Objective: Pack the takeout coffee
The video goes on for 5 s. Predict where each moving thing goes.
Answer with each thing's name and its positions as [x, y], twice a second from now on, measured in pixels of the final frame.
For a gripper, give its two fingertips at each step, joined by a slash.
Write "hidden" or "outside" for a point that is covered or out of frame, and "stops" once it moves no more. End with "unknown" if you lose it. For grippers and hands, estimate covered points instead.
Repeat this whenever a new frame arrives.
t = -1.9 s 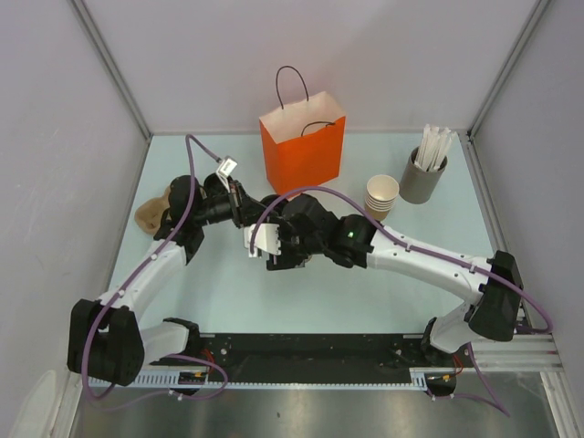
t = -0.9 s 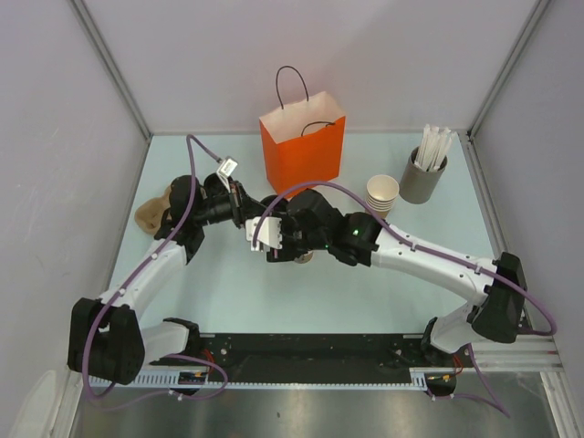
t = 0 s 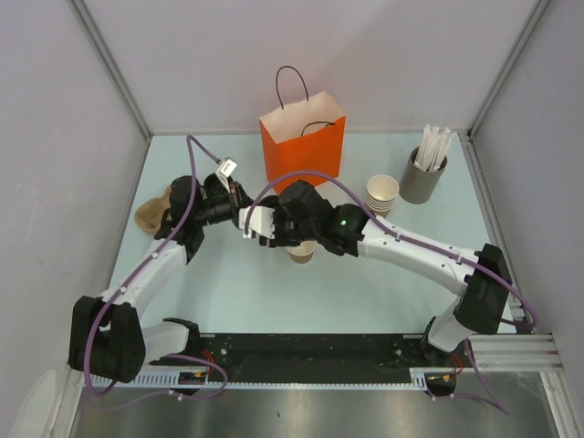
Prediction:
black plastic cup lid: [274, 209] [272, 208] [271, 209] [282, 213] [308, 210] [303, 232] [301, 238] stops
robot's left gripper: [275, 213]/[277, 214] [274, 213]/[276, 214] [273, 211]/[277, 213] [267, 206]/[274, 212] [251, 193]/[264, 204] [224, 188]/[244, 205] [206, 188]/[231, 203] [206, 191]/[230, 206] stops
robot's right gripper: [271, 236]/[271, 225] [271, 228]/[271, 225] [270, 227]/[270, 225] [282, 233]/[282, 231] [303, 224]/[303, 222] [305, 246]/[305, 245] [301, 244]/[301, 243] [298, 246]/[298, 245] [298, 247]/[298, 246] stops

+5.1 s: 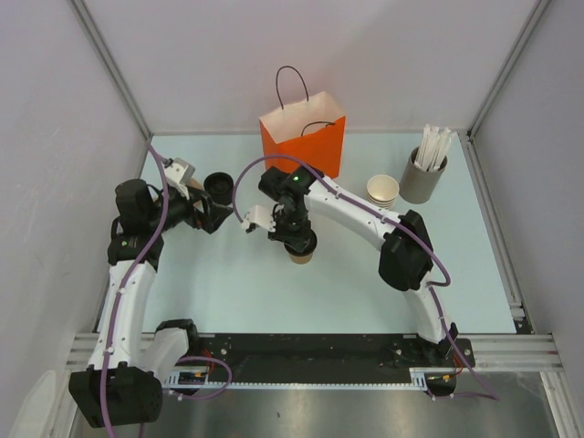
robot's left gripper: [208, 193]/[232, 208] [208, 194]/[232, 208] [208, 195]/[232, 209] [215, 198]/[236, 213] [258, 216]/[274, 231] [275, 216]/[291, 229] [286, 223]/[299, 235] [289, 227]/[301, 239] [293, 230]/[302, 237] stops
robot's right gripper: [300, 250]/[300, 249] [301, 252]/[301, 248] [300, 252]/[300, 241] [305, 242]/[308, 215] [341, 242]/[352, 216] [344, 240]/[355, 215] [344, 244]/[356, 220] [345, 245]/[356, 221] [345, 245]/[356, 221] [333, 233]/[345, 216] [325, 224]/[334, 218]

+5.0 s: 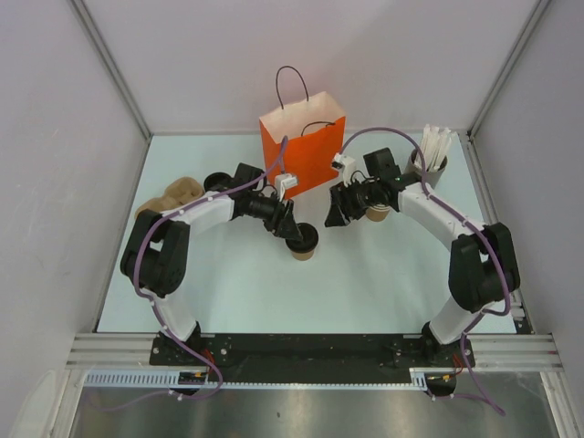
robot's right gripper: [325, 224]/[335, 217] [315, 227]/[322, 222] [315, 231]/[319, 228] [314, 231]/[318, 229] [313, 231]/[316, 230] [315, 230]/[320, 226] [314, 221]/[320, 217] [305, 225]/[311, 221] stops

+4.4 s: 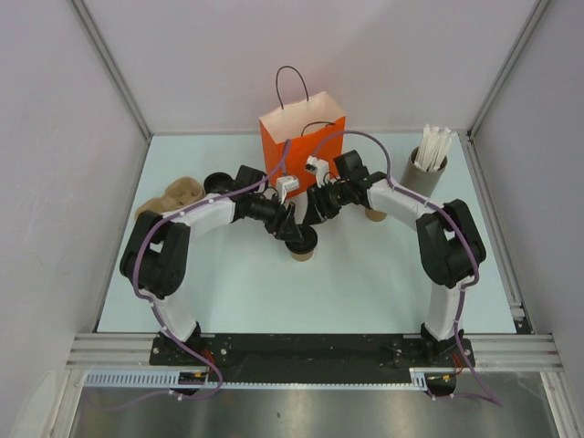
robot's right gripper: [304, 224]/[309, 220] [304, 223]/[310, 218] [314, 212]/[324, 205] [320, 237]/[327, 233] [316, 239]/[323, 235] [315, 239]/[322, 236] [314, 240]/[321, 236] [313, 239]/[320, 235] [312, 233]/[322, 226] [302, 233]/[312, 228] [300, 234]/[309, 229]

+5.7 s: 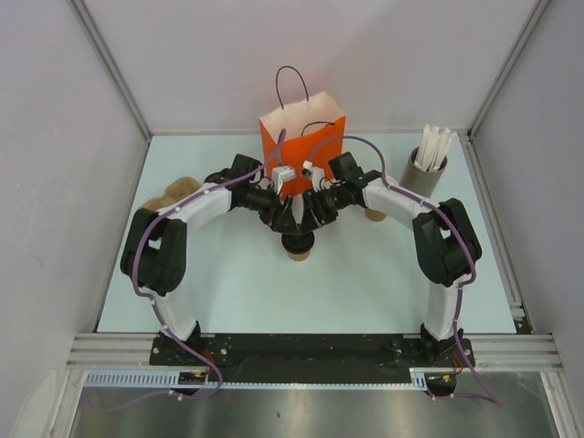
robot's left gripper: [290, 222]/[300, 233] [272, 229]/[282, 237] [271, 241]/[279, 246] [274, 236]/[282, 240] [278, 235]/[285, 239] [281, 237]/[285, 239] [281, 236]/[285, 239] [278, 223]/[288, 230] [280, 207]/[289, 217] [278, 206]/[287, 216] [269, 198]/[282, 211]
robot's right gripper: [299, 233]/[306, 230] [300, 233]/[306, 229] [299, 233]/[306, 230] [299, 233]/[306, 230] [299, 233]/[306, 230] [299, 234]/[306, 229] [299, 234]/[306, 229] [300, 233]/[307, 229] [300, 233]/[310, 227] [301, 229]/[313, 221] [303, 218]/[316, 205]

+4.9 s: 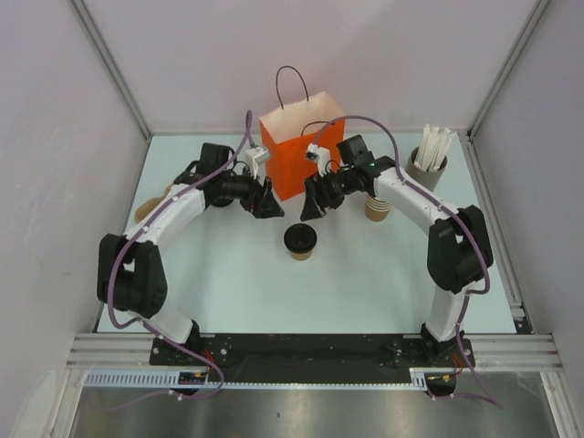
robot's left gripper: [272, 201]/[284, 213] [253, 191]/[270, 207] [201, 180]/[228, 197] [201, 203]/[226, 223] [204, 207]/[228, 227] stops
robot's right gripper: [302, 219]/[314, 209] [310, 213]/[322, 192] [315, 232]/[319, 200] [309, 251]/[307, 218] [309, 259]/[307, 227] [307, 258]/[307, 229] [307, 259]/[306, 230] [302, 264]/[301, 238] [296, 258]/[297, 241] [296, 253]/[297, 240] [297, 250]/[298, 239]

